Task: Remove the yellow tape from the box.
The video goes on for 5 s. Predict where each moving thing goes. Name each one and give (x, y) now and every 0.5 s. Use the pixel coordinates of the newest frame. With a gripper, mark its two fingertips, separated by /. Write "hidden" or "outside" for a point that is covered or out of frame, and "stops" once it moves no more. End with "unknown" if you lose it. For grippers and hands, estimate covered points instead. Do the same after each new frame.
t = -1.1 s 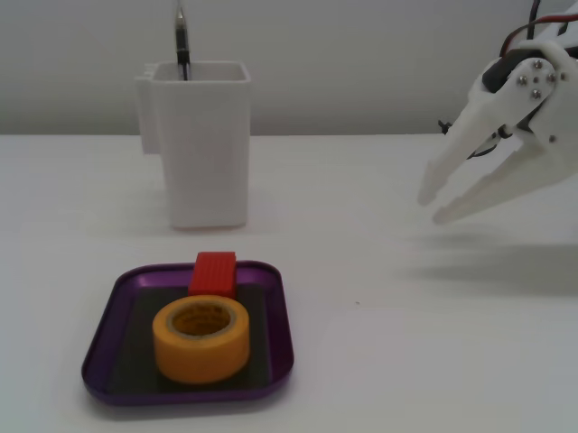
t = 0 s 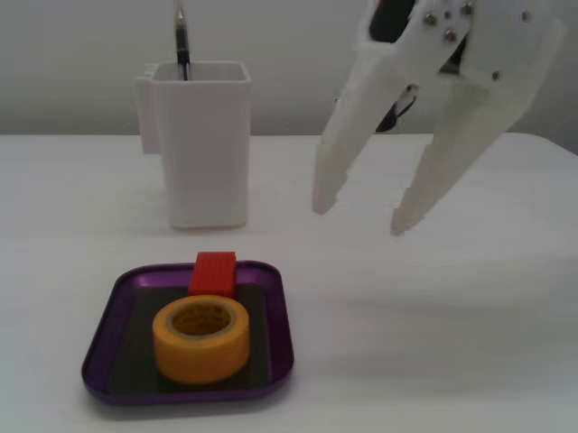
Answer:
yellow tape roll: (201, 339) (201, 339) (201, 339) (201, 339) (201, 339) (204, 339) (208, 335) (219, 305) (237, 208) (316, 173) (393, 268)
shallow purple tray: (191, 331) (191, 331) (191, 331) (191, 331) (191, 331) (192, 331) (196, 328) (201, 318) stops
red block: (213, 284) (213, 284) (213, 284) (213, 284) (213, 284) (214, 284) (222, 283) (247, 281) stops
white robot gripper: (320, 211)/(396, 232) (241, 259)/(324, 276) (181, 299)/(266, 312) (193, 303)/(270, 314) (204, 308)/(273, 315) (205, 316)/(270, 323) (212, 330)/(267, 339) (235, 304)/(266, 322) (252, 203)/(288, 225) (329, 167)/(363, 197) (405, 263)/(434, 277)

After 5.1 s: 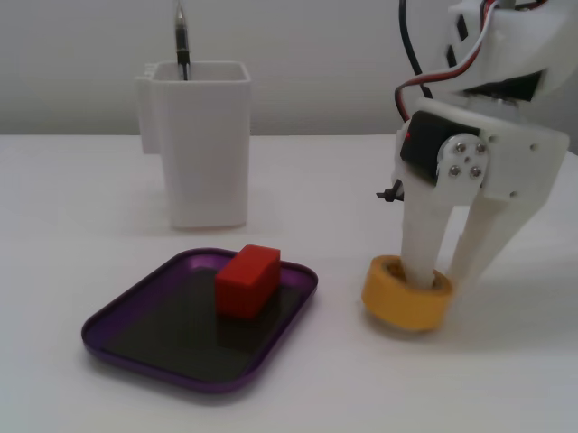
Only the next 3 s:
yellow tape roll: (407, 293) (377, 307) stops
white robot gripper: (420, 289)/(448, 298) (366, 278)/(450, 303) (360, 106)/(429, 164) (392, 150)/(438, 192) (423, 195)/(447, 220) (442, 221)/(452, 236) (442, 221)/(452, 236)

